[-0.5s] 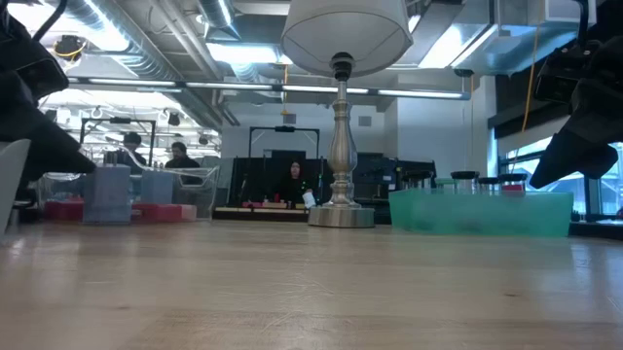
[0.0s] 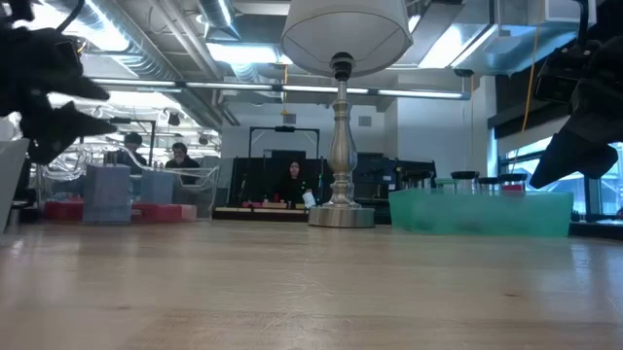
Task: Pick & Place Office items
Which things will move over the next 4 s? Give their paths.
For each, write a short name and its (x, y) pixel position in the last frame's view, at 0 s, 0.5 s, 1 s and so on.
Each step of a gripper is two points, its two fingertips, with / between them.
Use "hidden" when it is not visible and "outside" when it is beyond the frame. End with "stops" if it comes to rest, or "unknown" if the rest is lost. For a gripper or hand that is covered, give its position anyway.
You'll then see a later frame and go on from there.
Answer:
robot's left gripper: (113, 131)/(106, 102) (146, 100)/(146, 70) (154, 104)/(157, 76) (154, 105)/(158, 78) (145, 109)/(154, 93) (138, 103)/(148, 105) (138, 103)/(148, 105) (137, 109)/(150, 109) (119, 114)/(137, 117)
robot's right gripper: (541, 163)/(530, 185) (536, 123)/(525, 157) (519, 125)/(514, 159) (522, 104)/(513, 145) (524, 82)/(512, 127) (521, 37)/(502, 89) (517, 40)/(499, 90) (482, 70)/(478, 110) (475, 88)/(479, 121)

